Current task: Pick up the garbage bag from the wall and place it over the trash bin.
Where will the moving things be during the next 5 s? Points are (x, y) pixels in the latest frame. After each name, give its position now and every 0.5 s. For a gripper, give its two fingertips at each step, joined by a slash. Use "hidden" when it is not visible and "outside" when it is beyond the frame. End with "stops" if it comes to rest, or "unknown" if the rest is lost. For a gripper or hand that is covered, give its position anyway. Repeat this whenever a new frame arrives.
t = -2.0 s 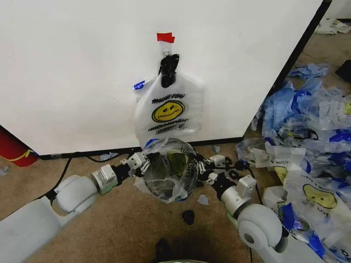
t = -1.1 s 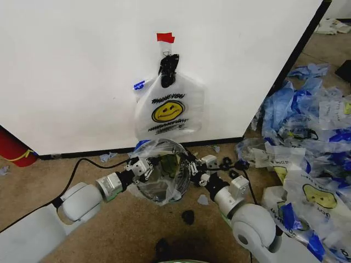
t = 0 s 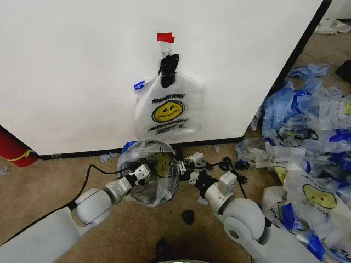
clear plastic garbage bag with smiley print: (149, 173) (145, 175) (143, 178) (142, 180) (137, 183) (135, 185) (133, 186) (133, 187) (137, 183) stops
black round trash bin: (150, 173) (148, 174) (147, 177) (145, 179) (141, 181) (140, 183) (139, 184) (139, 184) (142, 181) stops
robot's left gripper: (155, 162)/(155, 162) (157, 163)/(157, 164) (158, 165)/(158, 165) (162, 171)/(162, 171) (160, 168)/(160, 168) (160, 169)/(160, 169) (162, 168)/(162, 168) (163, 168)/(163, 168) (159, 169)/(159, 169) (159, 172)/(159, 172) (163, 173)/(163, 173)
robot's right gripper: (173, 152)/(173, 152) (169, 153)/(169, 153) (167, 157)/(167, 157) (162, 159)/(162, 159) (155, 163)/(155, 163) (155, 163)/(154, 163) (155, 163)/(154, 164) (154, 164)/(154, 164) (160, 159)/(160, 159) (165, 154)/(165, 154) (160, 154)/(160, 155)

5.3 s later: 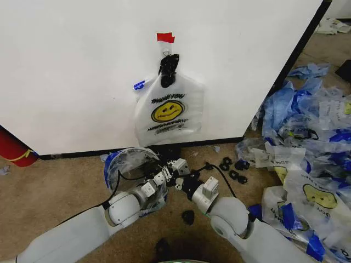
clear plastic garbage bag with smiley print: (136, 181) (137, 183) (137, 185) (137, 187) (139, 187) (142, 186) (144, 183) (148, 180) (155, 176) (161, 172) (160, 177)
black round trash bin: (141, 180) (141, 181) (141, 182) (141, 184) (144, 183) (146, 182) (149, 181) (152, 178) (158, 176) (163, 172) (162, 176)
robot's left gripper: (165, 173)/(165, 173) (165, 172)/(165, 172) (162, 170)/(162, 170) (166, 166)/(166, 166) (167, 160)/(167, 160) (166, 161)/(166, 161) (167, 164)/(167, 165) (164, 167)/(165, 167) (160, 166)/(160, 166) (138, 150)/(138, 150) (125, 143)/(126, 143)
robot's right gripper: (156, 157)/(156, 158) (160, 158)/(159, 158) (159, 160)/(159, 160) (153, 165)/(153, 165) (151, 168)/(151, 168) (159, 164)/(159, 164) (163, 162)/(162, 162) (165, 160)/(165, 160) (170, 157)/(170, 157) (179, 153)/(179, 153) (183, 155)/(183, 155)

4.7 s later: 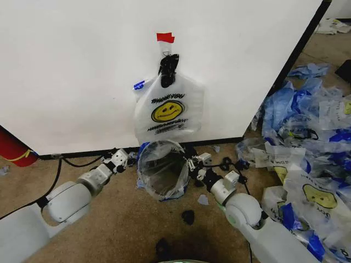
clear plastic garbage bag with smiley print: (162, 170) (160, 181) (162, 187) (165, 185) (165, 182) (163, 181) (164, 179) (163, 176) (161, 173) stops
black round trash bin: (165, 170) (162, 179) (164, 183) (166, 182) (166, 181) (164, 180) (165, 178) (164, 176) stops
robot's left gripper: (129, 148)/(129, 148) (129, 144)/(129, 144) (127, 141)/(127, 141) (132, 130)/(132, 130) (115, 130)/(115, 130) (105, 135)/(114, 136) (99, 139)/(119, 139) stops
robot's right gripper: (182, 150)/(182, 150) (183, 160)/(183, 160) (190, 168)/(189, 168) (192, 168)/(192, 168) (190, 166)/(190, 166) (190, 165)/(189, 165) (188, 169)/(188, 169) (190, 169)/(190, 169) (190, 166)/(185, 165) (195, 167)/(184, 165) (204, 162)/(191, 163)

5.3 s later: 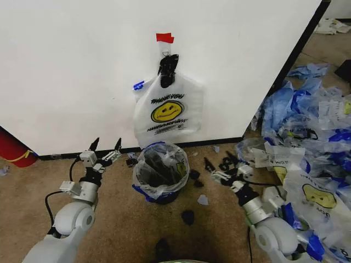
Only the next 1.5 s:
robot's left gripper: (99, 138)/(119, 138) (89, 139)/(111, 140) (94, 147)/(116, 148) (97, 149)/(119, 150)
robot's right gripper: (224, 153)/(206, 159) (263, 155)/(238, 158) (272, 163)/(245, 164) (271, 164)/(245, 165)

